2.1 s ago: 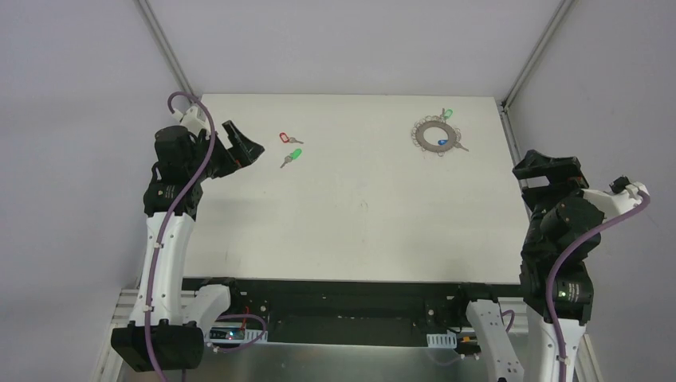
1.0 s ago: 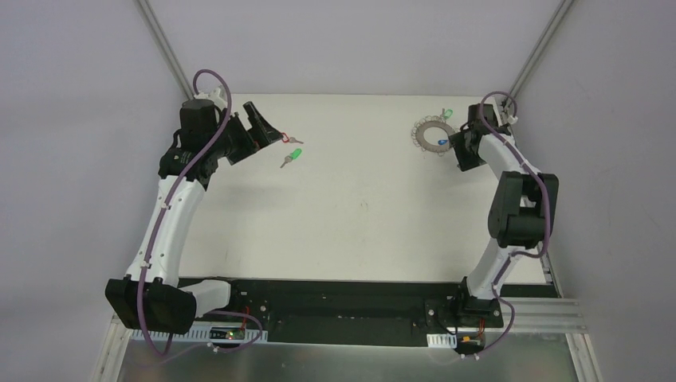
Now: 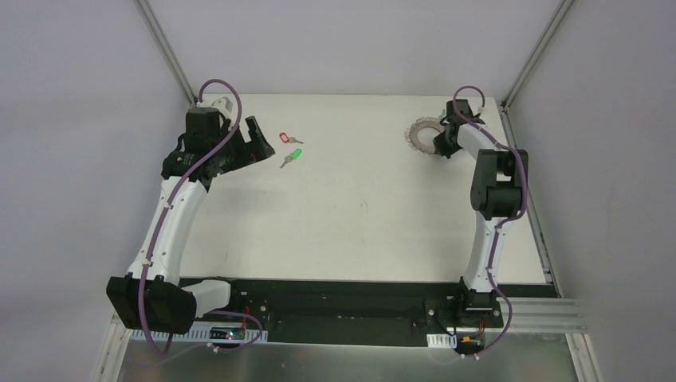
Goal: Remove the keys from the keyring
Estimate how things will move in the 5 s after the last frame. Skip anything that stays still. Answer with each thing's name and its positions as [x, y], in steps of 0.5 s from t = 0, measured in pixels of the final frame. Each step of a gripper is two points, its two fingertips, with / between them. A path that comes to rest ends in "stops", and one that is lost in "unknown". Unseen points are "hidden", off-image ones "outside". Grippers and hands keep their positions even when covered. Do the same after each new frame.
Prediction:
large metal keyring disc: [429, 136] [421, 145] [421, 146] [422, 145] [426, 146] [433, 152] [418, 151] [401, 150] [378, 157] [362, 163] [362, 168]
key with blue tag: hidden hidden [440, 151] [441, 151] [442, 152] [435, 149] [417, 144] [396, 143] [379, 150] [364, 155] [362, 159]
robot's left gripper: [245, 160]/[274, 150] [253, 161]/[280, 152] [262, 161]/[287, 153] [263, 163]/[288, 154] [263, 162]/[288, 153] [284, 167]/[308, 165] [322, 152]/[341, 168] [346, 136]/[360, 161] [353, 143]/[363, 169] [352, 145]/[359, 162] [354, 152]/[355, 153]
robot's right gripper: [438, 152]/[438, 152] [420, 136]/[420, 136] [434, 121]/[451, 134] [436, 141]/[450, 146] [443, 151]/[443, 151] [441, 131]/[441, 131] [421, 123]/[421, 123] [404, 122]/[404, 122] [379, 134]/[379, 134] [362, 140]/[362, 140] [357, 143]/[358, 143]

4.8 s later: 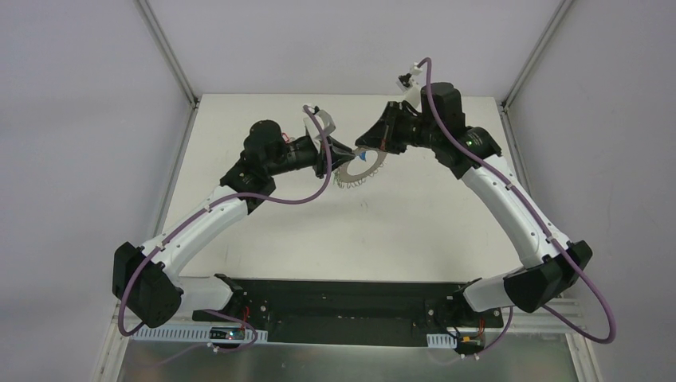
large metal keyring disc: [361, 165] [364, 174] [354, 157] [348, 144] [347, 144] [346, 142] [343, 137] [349, 132] [352, 130] [351, 137] [351, 139]
key with blue tag: [362, 156] [360, 164] [341, 151] [326, 143] [324, 142] [326, 143] [323, 144] hidden [329, 129] [327, 135] hidden
key with green tag: hidden hidden hidden [337, 160] [336, 164] hidden hidden hidden hidden [356, 159] [356, 158]
robot's left gripper: [354, 150]/[355, 154] [354, 156]/[355, 156] [336, 134]/[337, 134] [330, 131]/[331, 131] [327, 129]/[327, 129] [331, 132]/[331, 132] [330, 131]/[330, 130] [314, 131]/[336, 120] [319, 157]/[339, 167] [339, 152]/[351, 178] [353, 147]/[359, 164]
robot's right gripper: [358, 142]/[358, 142] [356, 139]/[370, 141] [375, 171]/[402, 165] [360, 181]/[383, 157] [350, 187]/[366, 158] [348, 173]/[356, 156] [352, 154]/[352, 153] [355, 148]/[355, 148] [363, 142]/[364, 141] [367, 147]/[368, 147] [367, 152]/[368, 151]

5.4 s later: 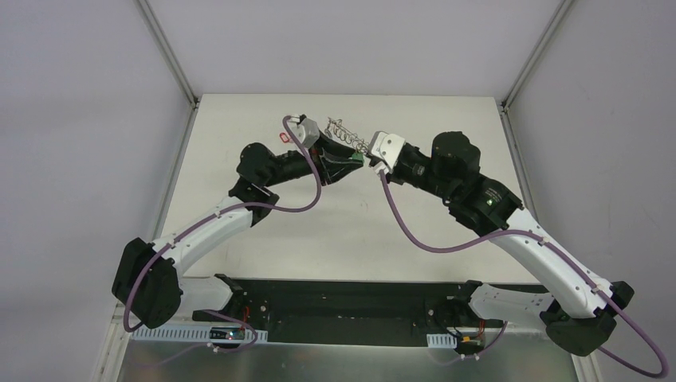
large metal keyring disc: [351, 138] [354, 135] [364, 139] [366, 132] [357, 129] [352, 127] [348, 128] [347, 128] [352, 125] [351, 158] [352, 172]
key with blue tag: hidden [332, 133] [349, 133] [351, 126] [340, 127] hidden hidden hidden [328, 127] [314, 170] [317, 186]
key with green tag: [357, 156] [357, 148] [370, 151] [372, 148] [363, 147] [355, 150] [350, 152] [350, 150] [350, 144] [351, 146] hidden
robot's left gripper: [360, 151]/[363, 160] [363, 156]/[363, 157] [356, 176]/[357, 177] [349, 167]/[358, 182] [346, 147]/[356, 171] [350, 138]/[362, 163] [353, 135]/[363, 157] [356, 139]/[363, 153] [361, 146]/[361, 147] [359, 157]/[360, 157] [350, 176]/[351, 177]
robot's right gripper: [368, 151]/[368, 150] [370, 149]/[370, 148] [377, 161]/[378, 160] [380, 147]/[380, 147] [373, 141]/[373, 141] [368, 141]/[369, 140] [365, 142]/[366, 141] [365, 141]/[365, 140] [367, 139]/[367, 139] [373, 149]/[383, 135] [377, 183]/[388, 171]

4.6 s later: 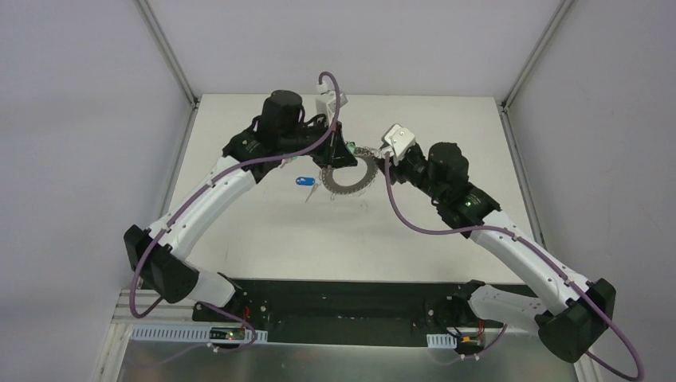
large metal keyring disc: [350, 171] [353, 173] [348, 171] [337, 201] [341, 203] [346, 213] [346, 212] [353, 191] [345, 213] [345, 213] [353, 211]
key with blue tag: [308, 186] [320, 186] hidden [369, 242] [327, 213] [354, 222] [348, 239] hidden [370, 228] [373, 226] hidden
robot's left gripper: [358, 160]/[358, 160] [344, 181]/[344, 181] [330, 169]/[331, 171] [335, 179]/[335, 181] [347, 181]/[347, 183] [350, 180]/[349, 182] [349, 179]/[349, 180] [350, 180]/[350, 181] [350, 183]/[350, 185] [349, 184]/[349, 186] [345, 180]/[345, 181]
robot's right gripper: [375, 157]/[387, 143] [380, 180]/[391, 169] [383, 170]/[394, 163] [382, 171]/[390, 164] [374, 185]/[379, 177] [370, 191]/[373, 183] [369, 189]/[372, 180] [359, 191]/[361, 183] [355, 193]/[356, 181] [352, 190]/[352, 190] [358, 189]/[358, 189]

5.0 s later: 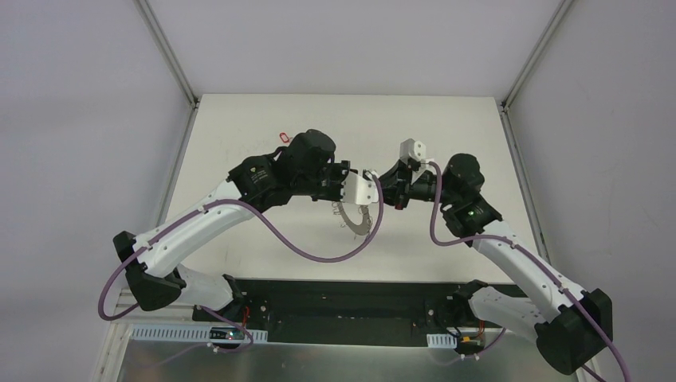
large metal keyring disc: [354, 211] [352, 209] [358, 217] [361, 213] [362, 210] [360, 211] [353, 212] [352, 210] [346, 201] [339, 200] [345, 215]
key with blue tag: hidden [339, 233] hidden hidden [367, 234] hidden [354, 241] [353, 239] [347, 230] [348, 224] [367, 234]
robot's left gripper: [345, 180]/[345, 181] [346, 186]/[346, 187] [345, 184]/[345, 186] [347, 185]/[347, 186] [350, 193]/[350, 194] [349, 192]/[349, 193] [349, 189]/[349, 191] [346, 186]/[346, 187] [337, 174]/[338, 175] [328, 182]/[329, 184] [332, 210]/[333, 211]
robot's right gripper: [359, 189]/[359, 189] [361, 188]/[361, 188] [359, 192]/[359, 192] [364, 189]/[364, 189] [365, 182]/[365, 182] [363, 189]/[363, 189] [353, 194]/[354, 188] [363, 206]/[365, 193] [361, 197]/[366, 182] [361, 205]/[367, 191] [365, 214]/[369, 200]

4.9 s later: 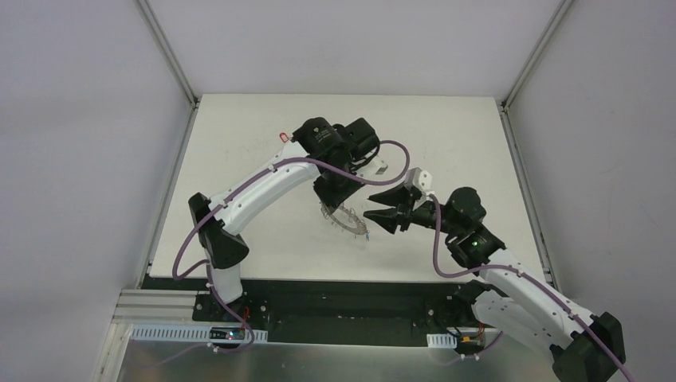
large metal keyring disc: [344, 217] [346, 200] [348, 214] [351, 214] [354, 213] [356, 219] [358, 208] [352, 204] [348, 207] [357, 218] [342, 207]
key with blue tag: [367, 234] hidden [367, 241] hidden [335, 205] hidden hidden [377, 213] hidden [390, 226] [368, 213]
robot's left gripper: [331, 209]/[332, 211] [340, 208]/[342, 208] [352, 204]/[353, 204] [354, 205]/[355, 205] [356, 208]/[357, 207] [358, 208]/[359, 207] [359, 207]/[359, 207] [357, 199]/[357, 199] stops
robot's right gripper: [363, 212]/[368, 198] [364, 223]/[367, 209] [359, 224]/[360, 214] [362, 210]/[366, 201] [361, 213]/[365, 201] [357, 205]/[361, 193] [352, 199]/[353, 195] [361, 197]/[361, 197] [363, 206]/[366, 198] [358, 206]/[361, 197] [350, 197]/[353, 188]

